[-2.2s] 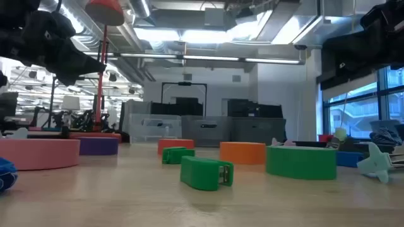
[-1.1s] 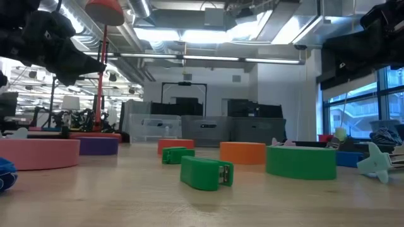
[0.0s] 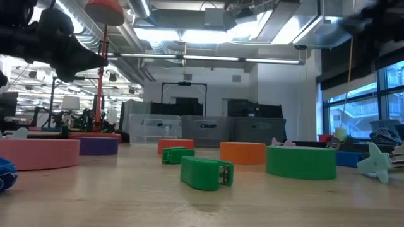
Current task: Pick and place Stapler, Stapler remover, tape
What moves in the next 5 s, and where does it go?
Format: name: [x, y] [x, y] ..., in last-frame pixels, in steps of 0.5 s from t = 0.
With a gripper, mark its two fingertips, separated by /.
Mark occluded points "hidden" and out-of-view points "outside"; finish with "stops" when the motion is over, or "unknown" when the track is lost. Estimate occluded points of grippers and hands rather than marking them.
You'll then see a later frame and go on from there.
dark metal staple remover: [334, 146] [334, 146] [334, 146] [334, 146] [334, 146] [334, 146] [337, 146] [341, 147] [341, 147] [340, 147] [320, 126]
robot's left gripper: [108, 63]/[108, 63] [110, 36]/[110, 36] [109, 33]/[109, 32] [109, 36]/[109, 35] stops
robot's right gripper: [339, 15]/[338, 19] [301, 7]/[301, 11] [283, 63]/[282, 65] [337, 79]/[336, 81] [349, 122]/[347, 123] [334, 135]/[333, 135] [330, 136]/[329, 137] [336, 135]/[334, 138] [342, 138]/[340, 141] [340, 143]/[340, 143] [322, 115]/[322, 115]

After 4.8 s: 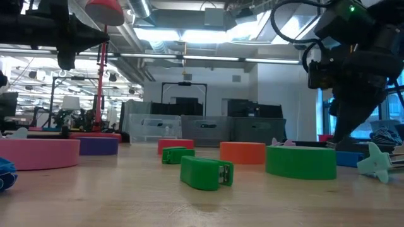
dark metal staple remover: [338, 147] [292, 95] [248, 109] hidden hidden hidden hidden hidden hidden hidden hidden
robot's left gripper: [109, 38]/[110, 38] [109, 38]/[110, 38] [109, 39]/[109, 38] [109, 39]/[109, 39] [109, 39]/[109, 39] [109, 38]/[109, 38] [109, 32]/[109, 32] [108, 28]/[108, 28] [109, 30]/[109, 30] [110, 33]/[110, 33] [110, 35]/[110, 35]
robot's right gripper: [336, 139]/[336, 139] [284, 87]/[284, 87] [247, 103]/[247, 103] [246, 126]/[246, 126] [247, 132]/[247, 132] [245, 121]/[248, 123] [250, 45]/[250, 53] [292, 29]/[289, 44] [326, 94]/[336, 103] [344, 133]/[356, 141] [349, 137]/[365, 150]

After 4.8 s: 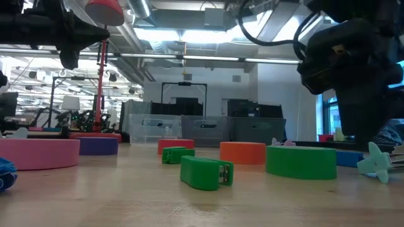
blue stapler: [348, 159] [348, 159] [344, 152] [340, 145] [236, 55] [217, 61] hidden hidden hidden hidden hidden
robot's left gripper: [110, 35]/[110, 35] [110, 36]/[110, 36] [110, 38]/[110, 37] stops
robot's right gripper: [348, 135]/[360, 147] [339, 141]/[355, 152] [344, 164]/[356, 169] [334, 146]/[337, 148] [231, 55]/[232, 58] [213, 64]/[214, 66] [206, 116]/[207, 117] [212, 138]/[213, 138] [208, 125]/[215, 128] [226, 46]/[231, 56] outside/[279, 12]

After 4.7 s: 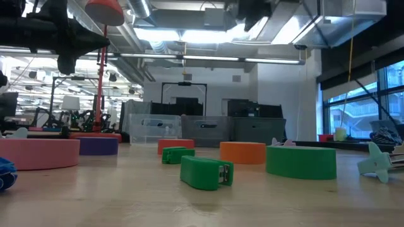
purple tape roll: [97, 146] [97, 146] [97, 146] [97, 146] [97, 146] [97, 137] [122, 99] [159, 76] [164, 109] [162, 132] [159, 136]
robot's left gripper: [110, 43]/[110, 42] [106, 47]/[106, 41] [115, 65]/[112, 56] [106, 106]/[106, 100] [96, 137]/[96, 134] [100, 152]/[100, 151] [122, 100]/[122, 99] [166, 69]/[166, 69] [166, 111]/[167, 111] [164, 132]/[165, 132] [163, 134]/[165, 135]
robot's right gripper: [241, 20]/[247, 31] [297, 18]/[308, 26] [334, 83]/[346, 79] [326, 87]/[339, 84] [326, 87]/[339, 84] [326, 87]/[338, 84] stops

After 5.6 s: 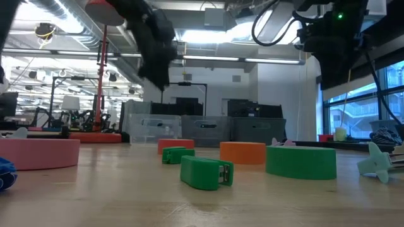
pink staple remover: [283, 146] [283, 146] [283, 146] [283, 146] [283, 146] [283, 146] [283, 147] [284, 142] [286, 132] [263, 86] [251, 104]
robot's left gripper: [163, 90]/[168, 86] [153, 54]/[155, 42] [154, 44]/[157, 33] [154, 45]/[159, 36] [154, 46]/[158, 37] [154, 46]/[158, 37] [152, 48]/[156, 40] [151, 49]/[155, 42] [151, 49]/[155, 42] [155, 45]/[160, 37] [157, 41]/[163, 34]
robot's right gripper: [326, 87]/[337, 83] [315, 81]/[318, 87] [313, 65]/[302, 81] [297, 124]/[284, 125] [286, 141]/[277, 140] [288, 144]/[279, 143] [286, 152]/[280, 150] [297, 163]/[292, 162] [298, 149]/[297, 149] [264, 81]/[264, 82] [252, 106]/[253, 107]

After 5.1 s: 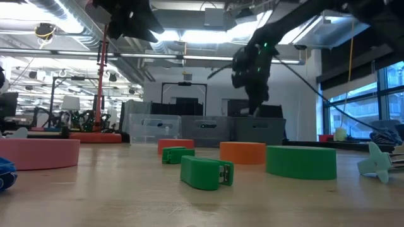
robot's left gripper: [157, 41]/[163, 34] [152, 47]/[158, 41] stops
robot's right gripper: [251, 114]/[252, 115] [259, 132]/[260, 132] [256, 129]/[261, 133] [255, 67]/[258, 78] [285, 44]/[287, 62] [251, 91]/[251, 101] [250, 146]/[250, 148] [241, 147]/[242, 150] [241, 153]/[242, 154] [214, 57]/[214, 58] [208, 79]/[209, 80]

